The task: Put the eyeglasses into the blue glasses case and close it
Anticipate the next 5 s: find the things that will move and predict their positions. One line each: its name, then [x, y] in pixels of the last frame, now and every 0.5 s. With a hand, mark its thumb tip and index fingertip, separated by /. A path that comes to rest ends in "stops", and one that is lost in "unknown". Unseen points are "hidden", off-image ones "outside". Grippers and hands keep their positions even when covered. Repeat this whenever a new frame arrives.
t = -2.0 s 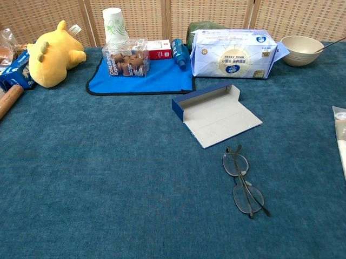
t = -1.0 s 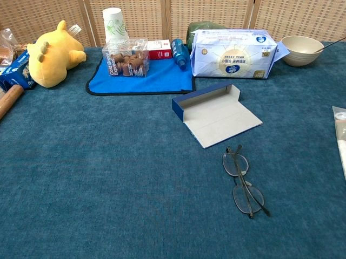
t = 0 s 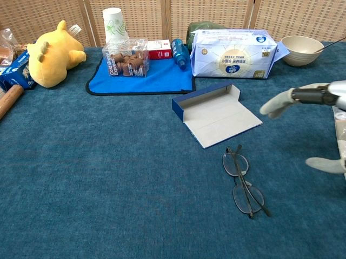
thin-framed eyeglasses: [244, 182] [244, 182] [244, 182] [244, 182] [246, 181] [254, 172] [259, 159] stops
silver five-fingered robot hand: [307, 161]/[261, 112] [265, 175]/[216, 108] [242, 183]/[191, 114] [232, 188]/[181, 120] [232, 189]/[182, 124] [252, 178]/[204, 117] [275, 157]/[229, 100] [267, 167]/[237, 138] [253, 164]/[236, 150] [250, 162]/[247, 156] [248, 158]/[254, 156]

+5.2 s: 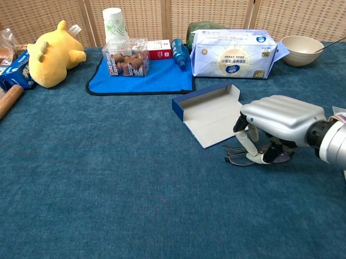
thin-framed eyeglasses: [259, 155] [257, 152] [256, 151] [256, 151] [256, 151] [255, 150] [249, 147] [243, 137] [233, 126] [220, 115] [217, 110]
silver five-fingered robot hand: [247, 155]/[255, 155] [245, 147]/[254, 147] [250, 145]/[258, 145] [250, 148]/[240, 110] [249, 155]/[231, 97] [258, 154]/[242, 121] [255, 145]/[251, 136] [248, 135]/[252, 131] [237, 123]/[242, 118] [224, 110]/[226, 105] [221, 104]/[222, 98]

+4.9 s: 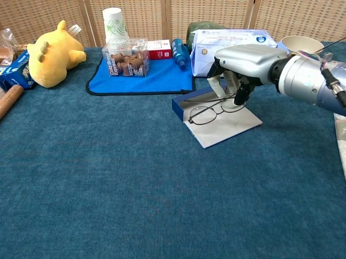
thin-framed eyeglasses: [217, 110] [219, 110] [213, 116] stops
silver five-fingered robot hand: [221, 104]/[223, 98] [222, 102]/[221, 97] [225, 99]/[216, 96] [229, 94]/[216, 86] [216, 87]/[200, 76] [191, 95]/[175, 83] [197, 107]/[181, 95] [200, 101]/[184, 88] [205, 108]/[190, 96] [198, 105]/[184, 94] [176, 82]/[178, 81]

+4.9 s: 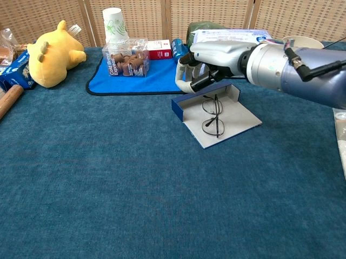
thin-framed eyeglasses: [214, 117] [214, 117] [217, 119] [239, 132] [250, 138] stops
blue glasses case: [215, 114] [215, 114] [220, 117] [242, 130] [255, 136] stops
silver five-fingered robot hand: [177, 82]/[178, 81] [171, 80]/[176, 80] [177, 96]/[187, 93] [197, 103]/[208, 101] [217, 99]/[228, 98] [236, 108]/[219, 72] [235, 118]/[217, 67] [227, 120]/[212, 70] [225, 126]/[212, 76] [229, 128]/[218, 79] [237, 122]/[225, 72]

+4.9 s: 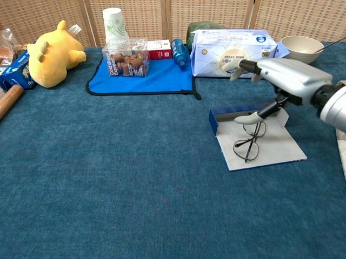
thin-framed eyeglasses: [250, 138] [251, 138] [249, 138] [248, 138] [245, 136] [244, 131] [246, 128] [246, 128] [249, 127] [254, 126] [255, 125]
silver five-fingered robot hand: [235, 120]/[222, 69] [247, 132]/[238, 83] [250, 131]/[237, 79] [253, 137]/[234, 83] [244, 143]/[223, 88] [232, 132]/[212, 79] [232, 129]/[213, 75] [218, 133]/[199, 79] [216, 132]/[197, 80] [225, 127]/[205, 77] [236, 130]/[209, 78]

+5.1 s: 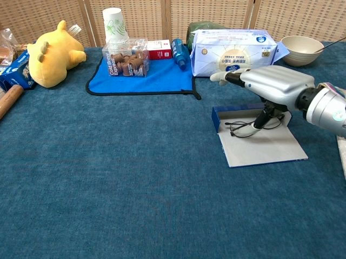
thin-framed eyeglasses: [255, 125] [254, 122] [254, 122] [254, 122] [254, 122] [256, 124] [263, 135] [267, 151] [267, 154] [267, 164] [259, 179]
blue glasses case: [256, 134] [256, 134] [256, 134] [256, 134] [256, 134] [258, 136] [265, 148] [274, 167] [274, 171] [273, 184] [268, 201]
silver five-fingered robot hand: [238, 131]/[210, 79] [237, 129]/[208, 83] [237, 126]/[208, 78] [234, 118]/[211, 76] [232, 108]/[224, 86] [241, 116]/[242, 103] [250, 134]/[252, 116] [255, 153]/[254, 131] [269, 148]/[270, 130] [272, 166]/[271, 144] [268, 182]/[265, 154]

